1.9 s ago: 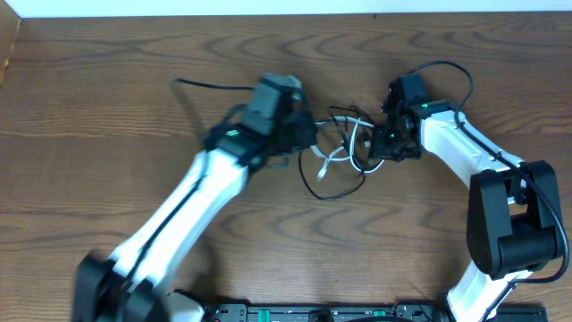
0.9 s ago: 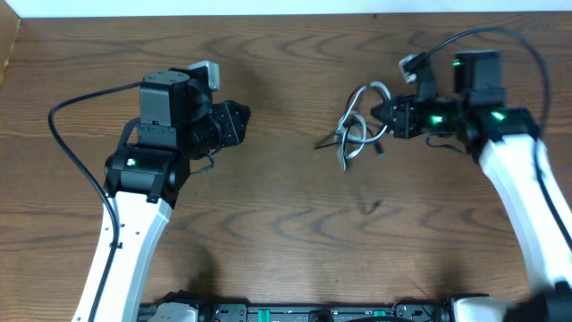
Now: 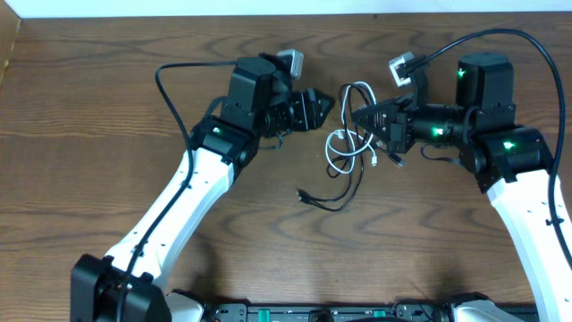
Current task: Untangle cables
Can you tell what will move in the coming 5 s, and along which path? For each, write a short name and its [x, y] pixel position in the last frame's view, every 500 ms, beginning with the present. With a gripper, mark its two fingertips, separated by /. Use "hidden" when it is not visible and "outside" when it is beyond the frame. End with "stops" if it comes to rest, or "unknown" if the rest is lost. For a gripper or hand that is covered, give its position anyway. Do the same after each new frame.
white cable: [351, 134] [351, 119] [345, 102] [335, 83] [341, 87] [368, 125] [362, 123] [350, 118] [357, 117] [359, 117] [341, 115]
short black cable: [355, 148] [350, 134] [345, 119] [349, 105] [361, 114] [380, 154] [368, 148] [362, 143] [364, 139] stops
long black cable: [343, 165] [342, 151] [341, 136] [353, 125] [374, 134] [393, 165] [380, 165] [374, 165] [370, 164] stops
robot's left gripper: [313, 100]/[334, 100] [336, 89]/[355, 95] [324, 55]/[348, 60] [249, 14]/[274, 12] [217, 14]/[244, 12] [214, 52]/[245, 51] [229, 146]/[258, 143] [248, 140]/[276, 140] [304, 115]/[332, 124] [323, 110]/[345, 118] [315, 79]/[316, 79]
robot's right gripper: [353, 116]/[353, 116] [355, 92]/[355, 92] [352, 98]/[352, 98] [358, 104]/[358, 104] [412, 119]/[412, 119] [408, 113]/[408, 113] [375, 96]/[375, 96] [336, 98]/[373, 100] [415, 84]/[460, 95] [409, 98]/[452, 109] [398, 97]/[439, 105]

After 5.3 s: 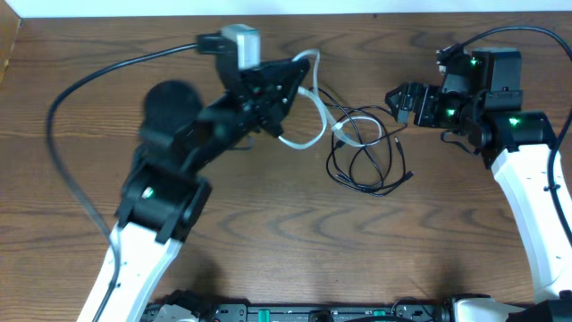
white cable: [324, 112] [277, 79] [244, 72] [201, 94] [145, 109] [219, 97] [195, 121] [203, 111] [227, 110] [248, 112] [297, 95]
robot's left gripper: [302, 58]/[304, 58] [242, 23]/[243, 25] outside outside [161, 25]/[162, 25] [179, 33]/[180, 33] [182, 36]/[183, 36] [188, 38]/[188, 38] [218, 45]/[218, 45] [206, 76]/[216, 71] [189, 90]/[210, 76]
robot's right gripper: [386, 97]/[426, 102] [375, 99]/[412, 97] [368, 101]/[403, 93] [370, 100]/[406, 91] [348, 93]/[376, 72] [276, 112]/[291, 83] [246, 125]/[251, 97] [237, 131]/[242, 102] [229, 127]/[230, 124] [259, 113]/[259, 113] [290, 82]/[290, 82]

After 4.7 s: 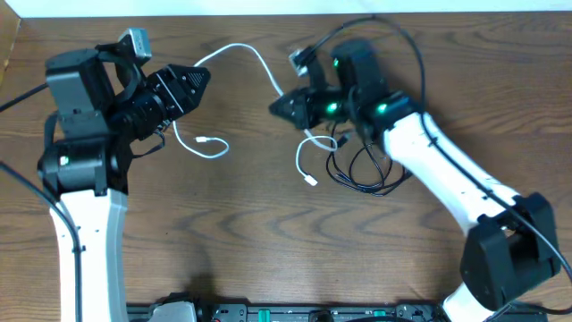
white cable: [252, 112] [327, 84] [406, 67] [488, 52] [537, 43] stops
short black cable: [362, 137] [362, 137] [362, 137] [362, 137] [362, 137] [362, 137] [362, 137] [362, 137] [341, 138] [331, 105] [295, 80]
long black cable: [369, 164] [369, 164] [369, 164] [369, 164] [369, 164] [369, 164] [369, 164] [369, 164] [348, 165] [341, 171] [340, 172]
robot's left gripper: [193, 81]/[208, 73] [189, 93]/[214, 78] [188, 101]/[214, 86] [205, 101]/[233, 90] [232, 106]/[262, 99] [250, 100]/[285, 97] [318, 108]/[351, 100] [359, 120]/[361, 120] [353, 102]/[355, 102] [354, 16]/[356, 17] outside
robot's right gripper: [274, 106]/[274, 106] [300, 48]/[300, 48] outside outside outside [566, 11]/outside [550, 1]/outside [511, 32]/[545, 55] [452, 35]/[484, 47] [425, 42]/[455, 48] [415, 48]/[440, 45]

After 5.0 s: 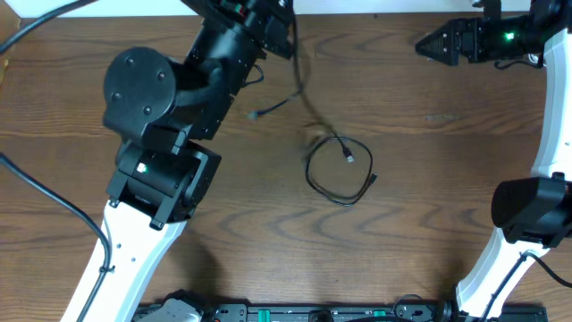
short black cable: [295, 80] [286, 98] [304, 89] [280, 106] [347, 83] [471, 95] [547, 124] [558, 117] [539, 84] [534, 80] [534, 80]
long black cable: [340, 172] [327, 166] stops
robot's left gripper: outside outside [298, 7]/[299, 6] [301, 10]/[302, 9] [288, 23]/[310, 8] [279, 47]/[306, 37] [274, 61]/[304, 55] [274, 65]/[303, 59] [277, 69]/[306, 63] [265, 84]/[294, 84] [254, 116]/[281, 120]
robot's right gripper: [415, 48]/[440, 45] [372, 64]/[383, 48] [333, 69]/[324, 37] [277, 64]/[277, 63] outside outside outside outside outside [492, 39]/[522, 63] [381, 120]/[415, 127]

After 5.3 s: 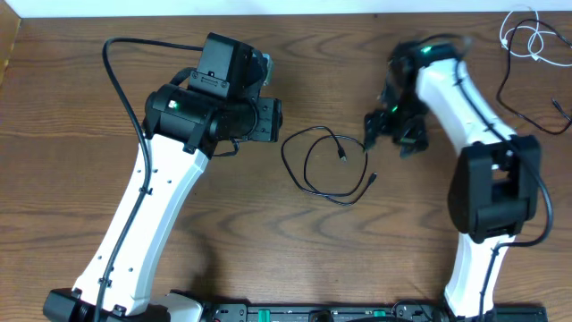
long black cable: [327, 166] [327, 166] [326, 167] [329, 161] [336, 148] [343, 135] [358, 118] [372, 106] [372, 106] [368, 108] [351, 108]
robot's left gripper: [253, 116]/[280, 120] [248, 113]/[276, 118] [248, 113]/[276, 118] [248, 113]/[276, 118] [250, 114]/[277, 117] [279, 116]/[306, 120] [331, 111]/[347, 127] [358, 88]/[372, 115] [383, 98]/[384, 100] [378, 90]/[379, 91] [362, 31]/[363, 30]
robot's right gripper: [365, 154]/[399, 158] [350, 183]/[374, 188] [355, 188]/[361, 190] [394, 160]/[394, 160] [363, 146]/[363, 146] [358, 116]/[358, 116] [381, 57]/[381, 57] [379, 32]/[379, 32] [380, 32]/[380, 32] [410, 37]/[419, 50] [390, 76]/[416, 78]

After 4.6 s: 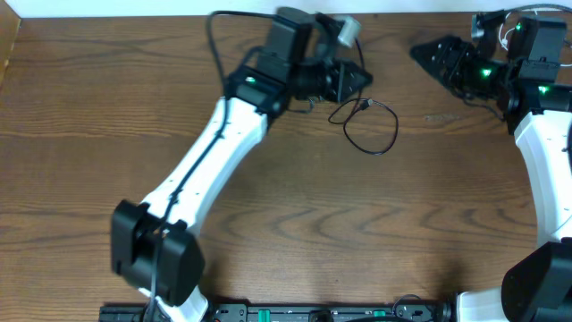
long black cable: [365, 109] [346, 107] [345, 109] [344, 110] [343, 112] [340, 114] [395, 102] [503, 119] [558, 180] [561, 187] [556, 182]
robot's left gripper: [369, 74]/[370, 74] [363, 24]/[364, 23] [360, 17]/[360, 16] [335, 3]/[335, 1] outside [316, 15]/[319, 8] [269, 57]/[299, 29] [270, 75]/[307, 57] [281, 79]/[319, 64] stops
robot's right gripper: [412, 53]/[429, 68] [370, 89]/[394, 83] [341, 119]/[342, 102] [334, 125]/[329, 110] [312, 126]/[310, 120] [328, 99]/[328, 99] [413, 50]/[413, 50] outside outside outside outside

